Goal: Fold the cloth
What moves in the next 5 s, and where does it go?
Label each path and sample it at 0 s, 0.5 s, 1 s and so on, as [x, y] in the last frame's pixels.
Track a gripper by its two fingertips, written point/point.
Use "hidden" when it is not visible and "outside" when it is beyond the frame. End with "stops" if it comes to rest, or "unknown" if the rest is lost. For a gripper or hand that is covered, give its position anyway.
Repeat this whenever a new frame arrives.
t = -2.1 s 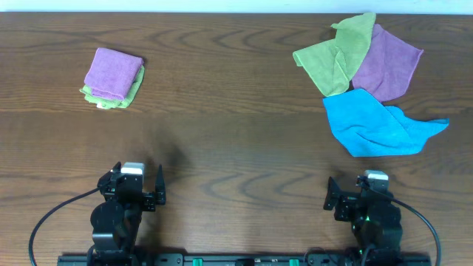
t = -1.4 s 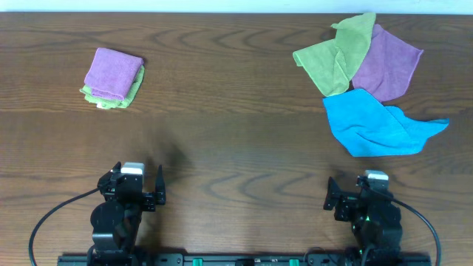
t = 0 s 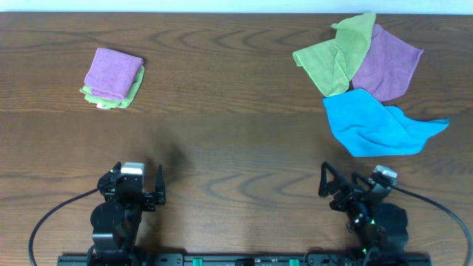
blue cloth: [377, 126] [377, 126] [377, 126] [377, 126] [375, 129] [317, 99] [257, 140] [220, 164] [220, 164] [223, 167] [231, 174]
robot's right gripper: [325, 163]/[352, 171] [318, 150]/[345, 163] [345, 120]/[378, 137] [372, 124]/[403, 144] [372, 135]/[372, 135] [315, 85]/[315, 85] [275, 72]/[282, 58] [277, 120]/[288, 119] [235, 126]/[235, 126] [209, 130]/[209, 130] [221, 146]/[221, 146]

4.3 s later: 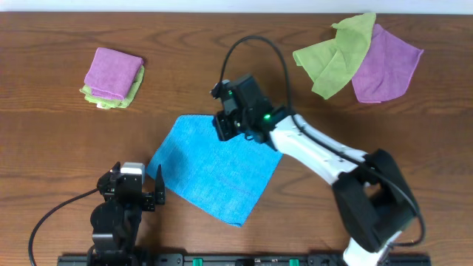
blue cloth: [220, 164] [228, 171] [235, 179] [252, 173] [269, 160] [260, 144] [265, 142] [262, 144] [257, 147] [253, 150] [253, 150]
robot's right gripper: [212, 123]/[212, 123] [215, 138]/[215, 138] [238, 157]/[238, 157] [270, 149]/[270, 149] [280, 146]/[280, 146] [267, 121]/[267, 121] [275, 124]/[275, 124] [250, 124]/[261, 130] [291, 102]/[313, 107] [290, 132]/[310, 136] [282, 131]/[297, 136]

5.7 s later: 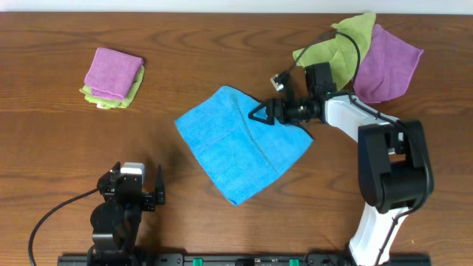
blue cloth: [241, 142] [239, 138] [239, 138] [239, 138] [239, 138] [243, 146] [252, 158] [258, 161] stops
robot's left gripper: [121, 164]/[159, 166] [121, 164]/[159, 166] [121, 164]/[159, 166] [121, 164]/[159, 166] [121, 164]/[159, 166] [121, 164]/[159, 166] [121, 164]/[159, 166] [121, 164]/[159, 166] [121, 164]/[159, 166] [160, 171]/[183, 169] [179, 166]/[194, 163]
robot's right gripper: [248, 113]/[261, 112] [238, 83]/[246, 73] [217, 114]/[217, 114] [222, 92]/[222, 92] [212, 100]/[212, 100] [221, 126]/[221, 126] [241, 153]/[241, 153] [235, 159]/[235, 159] [298, 136]/[298, 136] [306, 189]/[342, 169] [313, 205]/[349, 179]

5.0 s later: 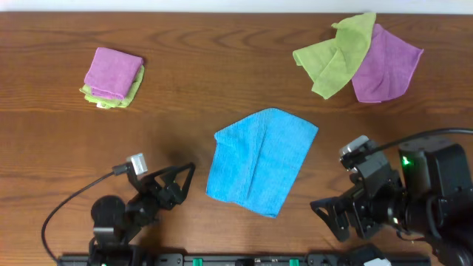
blue cloth: [259, 161] [259, 161] [259, 161] [259, 161] [259, 161] [259, 161] [259, 161] [259, 161] [260, 162] [265, 158] [270, 155]
robot's left gripper: [178, 167]/[193, 165] [195, 157]/[212, 149] [206, 135]/[225, 128] [215, 136]/[234, 129] [229, 129]/[246, 120] [246, 100]/[259, 96] [229, 118]/[243, 111] [224, 130]/[242, 123] [221, 136]/[240, 129] [220, 142]/[239, 134] [203, 136]/[221, 125]
robot's right gripper: [313, 205]/[349, 180] [312, 205]/[349, 179] [313, 205]/[349, 180] [312, 204]/[349, 179] [312, 203]/[348, 178] [312, 201]/[348, 176] [303, 165]/[303, 165] [275, 154]/[275, 154] [281, 162]/[281, 162] [299, 140]/[299, 140] [300, 144]/[300, 144]

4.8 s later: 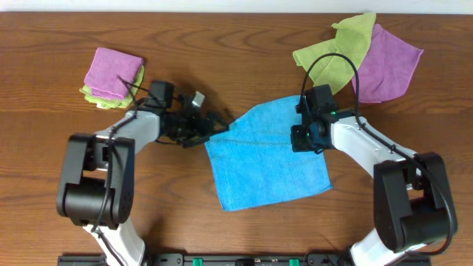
robot's left gripper: [209, 138]/[228, 128] [200, 139]/[220, 128] [200, 153]/[220, 143] [207, 156]/[227, 145] [219, 160]/[239, 148] [232, 144]/[248, 132] [232, 139]/[248, 127] [231, 134]/[245, 119] [231, 133]/[244, 117] [231, 123]/[243, 106] [236, 118]/[247, 103]
robot's right gripper: [300, 143]/[300, 143] [300, 145]/[300, 145] [299, 145]/[299, 145] [299, 145]/[299, 145] [298, 146]/[298, 146] [298, 148]/[298, 148] [288, 140]/[288, 140] [254, 141]/[254, 141] [251, 151]/[251, 151] [252, 162]/[252, 162] [251, 171]/[251, 171]

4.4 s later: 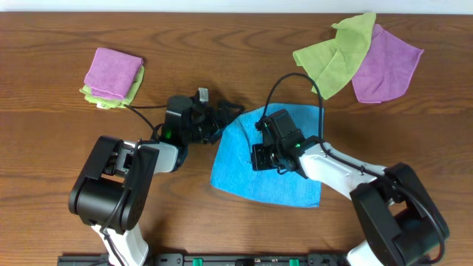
blue cloth: [271, 156] [271, 162] [271, 167] [271, 172] stops
robot's left gripper: [231, 123]/[243, 107] [235, 118]/[247, 102] [230, 116]/[240, 102] [226, 124]/[235, 113] [220, 134]/[233, 124] [194, 169]/[219, 163] [192, 203]/[222, 202] [202, 206]/[231, 204] [207, 209]/[233, 202] [216, 220]/[229, 216] [219, 214]/[219, 214]
robot's right gripper: [252, 160]/[252, 160] [251, 169]/[251, 169] [252, 175]/[252, 175] [260, 166]/[262, 165] [303, 152]/[311, 153] [322, 169]/[329, 170] [325, 186]/[333, 189] [322, 197]/[332, 200] [320, 202]/[329, 206] stops

